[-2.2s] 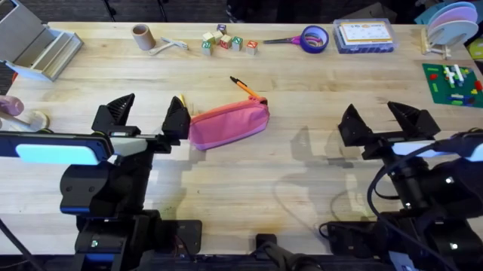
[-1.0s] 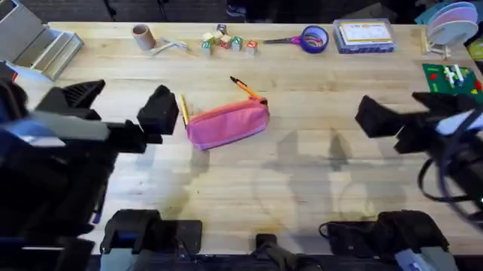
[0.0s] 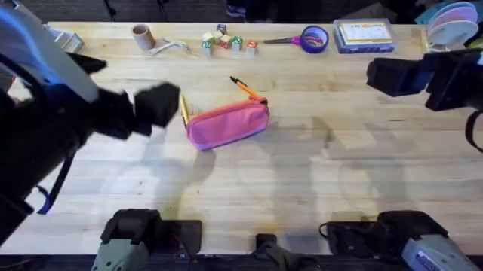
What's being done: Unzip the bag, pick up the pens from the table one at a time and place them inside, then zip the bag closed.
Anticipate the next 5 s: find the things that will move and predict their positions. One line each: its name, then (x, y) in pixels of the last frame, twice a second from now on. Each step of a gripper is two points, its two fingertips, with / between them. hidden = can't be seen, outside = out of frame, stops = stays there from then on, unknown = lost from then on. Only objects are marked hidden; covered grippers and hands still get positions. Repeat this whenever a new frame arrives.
robot's left gripper: (107, 61)/(165, 78) (148, 84)/(188, 123) (153, 99)/(189, 137) (152, 94)/(186, 134) (171, 93)/(195, 128) (184, 101)/(197, 133) (193, 109)/(201, 136) (197, 114)/(202, 134) (201, 125)/(201, 125) stops
robot's right gripper: (373, 62)/(421, 59) (373, 62)/(421, 59) (373, 62)/(421, 59) (373, 62)/(421, 59) (373, 62)/(421, 59) (373, 62)/(421, 59) (373, 62)/(421, 59) (373, 62)/(421, 59) (369, 65)/(415, 64) (317, 68)/(354, 61) (272, 92)/(304, 81)

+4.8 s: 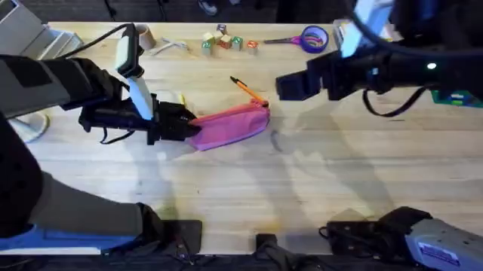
robot's right gripper: (279, 83)/(312, 72) (243, 93)/(273, 83) (236, 98)/(264, 89) (239, 103)/(264, 95) (247, 101)/(256, 98) (252, 101)/(253, 101) (250, 94)/(250, 94) (240, 98)/(240, 98) (211, 104)/(211, 104) (185, 112)/(185, 112) (177, 116)/(205, 99)

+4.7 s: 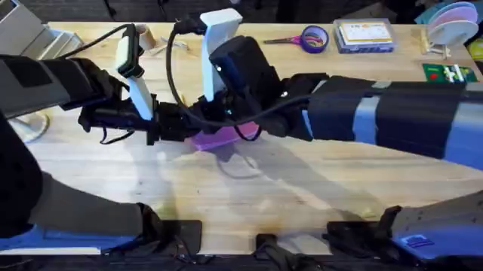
robot's left gripper: (201, 125)/(201, 125) (202, 125)/(202, 125) (200, 118)/(203, 135) (197, 115)/(203, 142) (173, 101)/(185, 135) stops
robot's right gripper: (184, 113)/(185, 113) (194, 105)/(224, 90) (211, 100)/(241, 84) (222, 110)/(249, 86) (237, 113)/(235, 65) (241, 117)/(237, 72) (239, 94)/(239, 94) (236, 109)/(236, 109) (231, 111)/(231, 111) (228, 112)/(228, 112) (228, 116)/(228, 116)

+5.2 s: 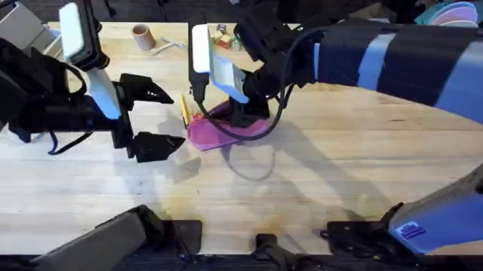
robot's left gripper: (173, 101)/(185, 135) (173, 101)/(185, 135) (173, 101)/(185, 135) (161, 79)/(177, 119) (146, 73)/(167, 109) (145, 74)/(166, 109) (125, 63)/(156, 89) (113, 68)/(155, 70) (117, 68)/(157, 58) (141, 87)/(179, 77) (158, 103)/(190, 94)
robot's right gripper: (228, 118)/(228, 114) (229, 134)/(227, 100) (227, 134)/(229, 101) (216, 101)/(234, 68) (238, 58)/(269, 39) (241, 56)/(272, 40) (241, 56)/(273, 41) (248, 42)/(283, 25) (248, 42)/(283, 25) (248, 42)/(283, 25) (251, 33)/(288, 16)

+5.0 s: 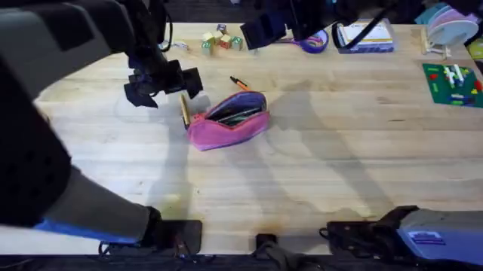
yellow pen: (185, 111) (180, 117) (186, 111) (206, 91) (227, 70) (238, 94) (243, 109) (240, 112) (238, 114) stops
robot's left gripper: (158, 103)/(190, 94) (168, 107)/(194, 100) (181, 103)/(181, 103) (184, 38)/(184, 38) (246, 40)/(247, 40) (267, 71)/(267, 71) (254, 109)/(254, 109) (237, 113)/(237, 113) (227, 104)/(252, 125) (217, 66)/(249, 88) (169, 39)/(212, 58)
robot's right gripper: (251, 33)/(288, 16) (251, 33)/(288, 16) (252, 30)/(290, 13) (286, 10)/outside (296, 6)/outside (323, 23)/outside (325, 23)/outside (325, 23)/outside (325, 23)/outside (328, 21)/outside (298, 38)/(344, 15)

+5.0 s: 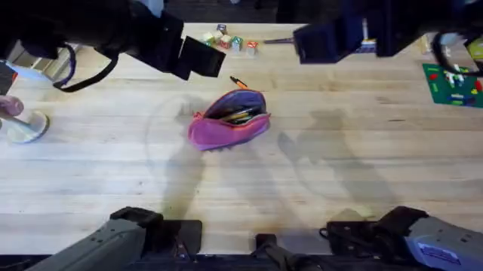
orange pen: (246, 89) (246, 89) (246, 89) (246, 89) (246, 89) (246, 89) hidden hidden (244, 72) (258, 55) hidden
robot's left gripper: (169, 39)/(212, 58) (169, 48)/(211, 67) (168, 48)/(209, 71) (145, 36)/(185, 72) (132, 32)/(171, 72) (133, 32)/(172, 72) (133, 32)/(172, 72) (133, 32)/(172, 72) (133, 31)/(172, 72) (132, 32)/(171, 72) (128, 33)/(167, 73)
robot's right gripper: (298, 38)/(344, 15) (279, 52)/(320, 33) (259, 61)/(294, 50) (252, 60)/(284, 52) (232, 49)/(263, 40) (223, 79)/(250, 67) (227, 90)/(251, 79) (241, 85)/(241, 85) (239, 64)/(239, 64) (248, 38)/(248, 38) (255, 39)/(255, 39)

